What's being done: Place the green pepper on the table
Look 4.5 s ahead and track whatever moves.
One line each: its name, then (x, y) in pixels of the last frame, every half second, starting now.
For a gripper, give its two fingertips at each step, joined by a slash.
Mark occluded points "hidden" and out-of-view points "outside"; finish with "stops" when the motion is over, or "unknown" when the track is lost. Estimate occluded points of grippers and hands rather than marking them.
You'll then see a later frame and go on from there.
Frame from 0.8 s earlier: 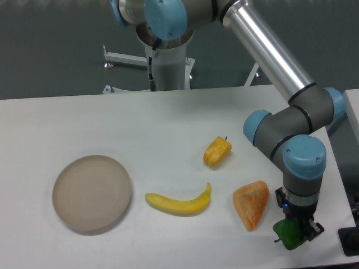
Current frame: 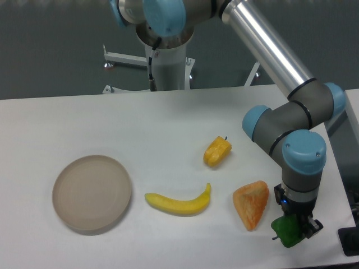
green pepper: (288, 230) (261, 207) (203, 176) (180, 168) (176, 169) stops
gripper: (300, 232)/(291, 221) (277, 211)/(268, 200) (210, 175)/(201, 166) (190, 168)/(181, 160) (186, 171)/(178, 162) (183, 170)/(175, 161) (182, 169)/(174, 161) (182, 170)/(173, 160) (189, 175)/(172, 155) (207, 178)/(186, 157)

